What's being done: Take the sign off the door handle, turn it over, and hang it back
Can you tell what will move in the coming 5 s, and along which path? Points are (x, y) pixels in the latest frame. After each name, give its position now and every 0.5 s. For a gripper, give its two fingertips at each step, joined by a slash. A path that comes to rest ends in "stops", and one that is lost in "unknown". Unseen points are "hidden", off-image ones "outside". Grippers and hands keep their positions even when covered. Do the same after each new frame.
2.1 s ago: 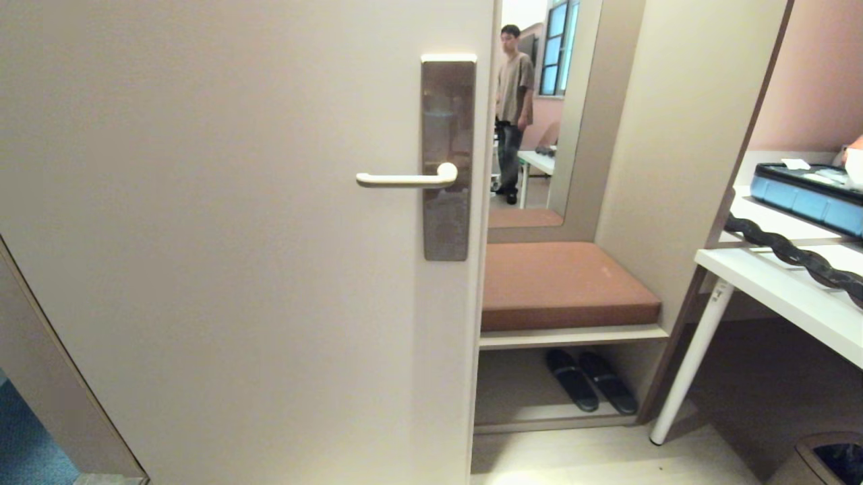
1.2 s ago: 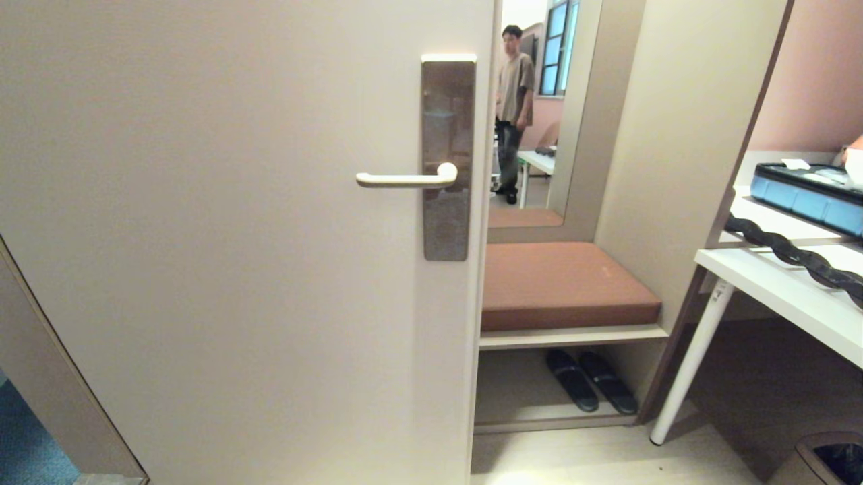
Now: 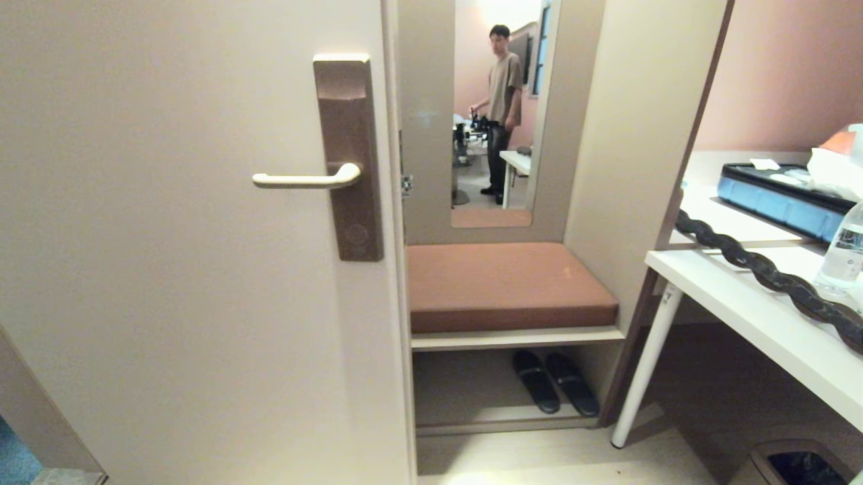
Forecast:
white door hanger sign: hidden hidden hidden hidden hidden hidden hidden hidden (859, 321) (848, 284) (834, 233)
robot's left gripper: outside outside outside outside outside outside outside outside outside (42, 429)/(44, 430) (198, 309)/(199, 310)
robot's right gripper: outside outside outside outside outside outside outside outside outside (854, 278)/(856, 278) (816, 241)/(818, 240)

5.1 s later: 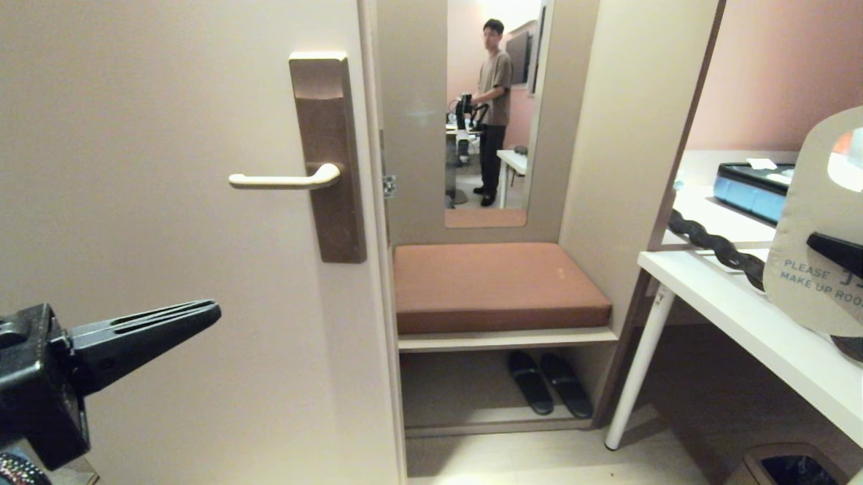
white door hanger sign: (832, 226) (792, 217) (751, 208) (702, 205) (634, 216) (591, 212) (581, 213) (557, 201) (532, 187) (522, 186) (502, 196)
robot's left gripper: (214, 307)/(215, 307) (264, 308)/(265, 308) (315, 270)/(316, 271) (370, 274)/(371, 275) (424, 282)/(425, 283) (439, 274)/(441, 275) (440, 277)/(458, 291) (437, 269)/(478, 304) (434, 267)/(484, 309) (435, 259)/(488, 300) (446, 258)/(502, 301)
robot's right gripper: (809, 231)/(811, 231) (755, 235)/(755, 234) (716, 234)/(716, 233) (657, 228)/(657, 226) (604, 240)/(604, 239) (565, 237)/(565, 235) (555, 237)/(555, 236) (532, 230)/(532, 228) (505, 211)/(505, 209) (495, 215)/(495, 214) (475, 228)/(475, 227)

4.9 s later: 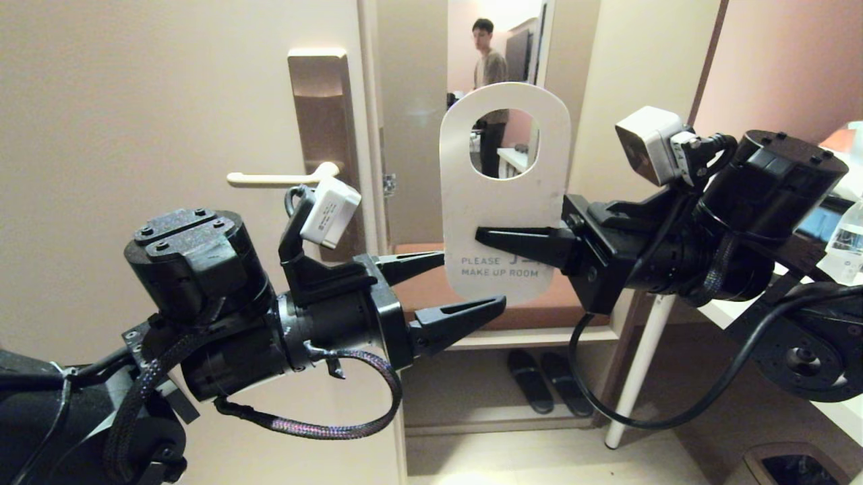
white door hanger sign: (504, 195) (489, 199) (487, 201) (480, 209) (479, 218) (481, 216) (484, 214) (487, 213) stops
robot's left gripper: (444, 257)/(499, 299) (454, 252)/(512, 297) (468, 264)/(530, 315) (484, 269)/(550, 324) (484, 271)/(550, 326) (482, 279)/(546, 336) (489, 282)/(536, 323) (509, 298)/(515, 303) stops
robot's right gripper: (477, 227)/(477, 225) (463, 234)/(463, 232) (463, 236)/(462, 234) (453, 251)/(453, 250) (453, 258)/(453, 256) (455, 255)/(454, 253) (455, 255)/(454, 253) (455, 255)/(455, 253) (456, 264)/(454, 255) (460, 291)/(454, 242) (477, 297)/(470, 236)

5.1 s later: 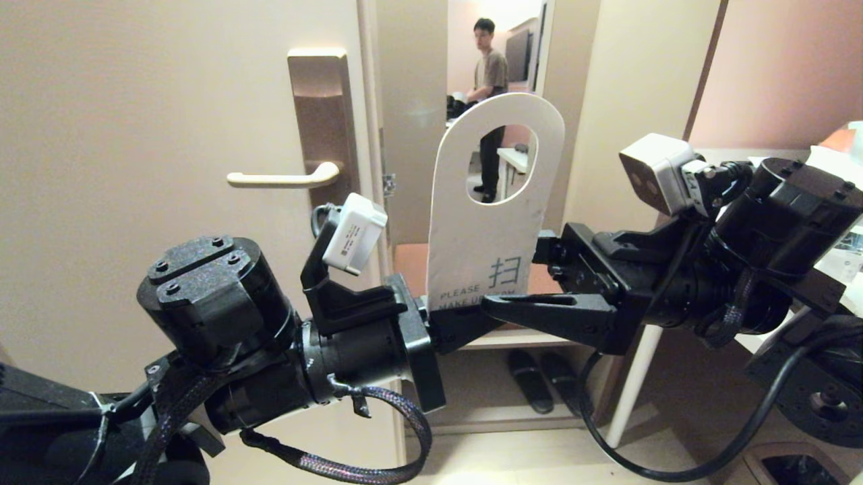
white door hanger sign: (492, 216) (468, 203) (446, 201) (424, 200) (400, 203) (369, 218) (345, 233) (323, 247) (316, 254) stops
robot's left gripper: (506, 296)/(512, 301) (486, 281)/(492, 285) (472, 282)/(477, 286) (462, 286)/(467, 290) (439, 282)/(444, 287) (417, 303)/(422, 309) (407, 311)/(411, 317) (385, 328)/(389, 334) (377, 332)/(381, 338) stops
robot's right gripper: (481, 295)/(474, 234) (518, 283)/(507, 222) (561, 284)/(547, 233) (571, 249)/(571, 248) (627, 258)/(628, 257) (701, 312)/(702, 312) (765, 382)/(766, 381) (814, 465)/(816, 465) outside outside outside

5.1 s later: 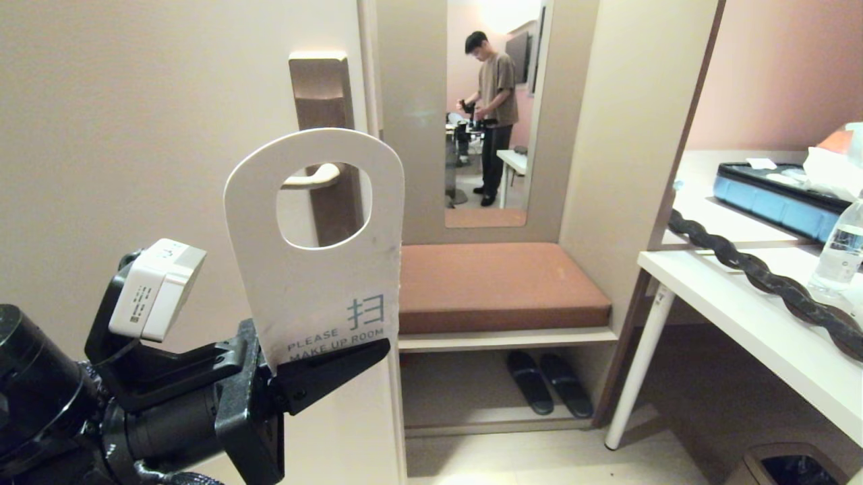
white door hanger sign: (318, 259) (315, 258) (310, 247) (279, 229) (247, 211) (224, 201) (215, 205) (206, 209) (204, 211) (210, 210) (218, 210)
robot's left gripper: (379, 333)/(382, 340) (377, 334)/(381, 341) (372, 321)/(376, 327) (345, 260)/(349, 263) (289, 249)/(294, 250) (238, 254)/(244, 254) (218, 260)/(224, 259) (216, 256)/(222, 254) (221, 251)/(227, 250) (229, 252)/(235, 251) (236, 251)/(241, 249)

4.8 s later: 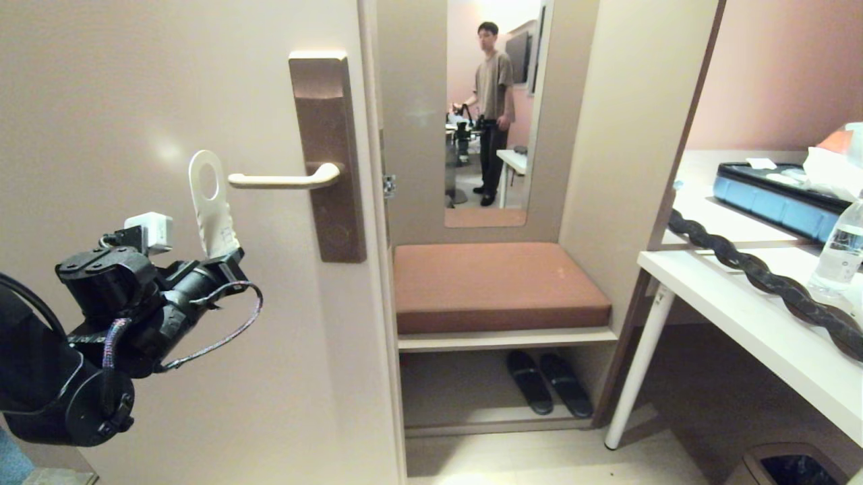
white door hanger sign: (214, 209) (225, 210) (239, 202) (261, 200) (286, 204) (299, 209) (300, 217) (297, 225) stops
robot's left gripper: (233, 252)/(239, 251) (244, 253)/(249, 251) (257, 246)/(262, 245) (277, 239)/(282, 239) (299, 243)/(304, 242) (308, 248)/(314, 248) (305, 252)/(327, 251) (293, 254)/(336, 251) (272, 268)/(324, 265) (243, 273)/(301, 268) (245, 278)/(286, 275)

